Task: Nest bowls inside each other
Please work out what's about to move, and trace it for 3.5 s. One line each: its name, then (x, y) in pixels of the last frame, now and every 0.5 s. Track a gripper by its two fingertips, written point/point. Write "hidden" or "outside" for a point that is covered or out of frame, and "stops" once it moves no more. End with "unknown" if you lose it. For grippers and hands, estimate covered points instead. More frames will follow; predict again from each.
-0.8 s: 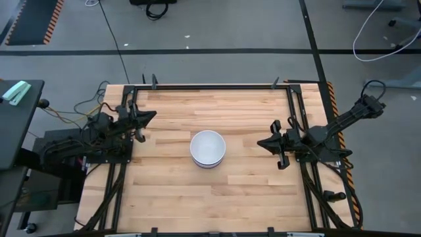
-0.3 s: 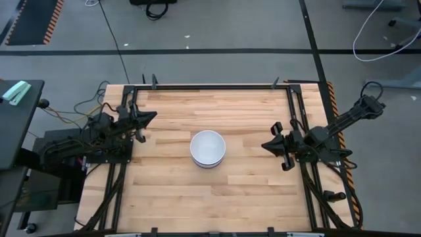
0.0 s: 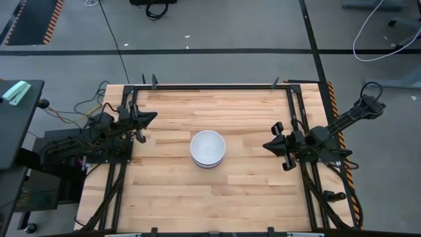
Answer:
robot's right gripper: (263, 145)/(263, 145) (272, 140)/(272, 140) (291, 130)/(291, 129) (287, 137)/(287, 137) (272, 150)/(272, 150) (269, 154)/(268, 153) stops

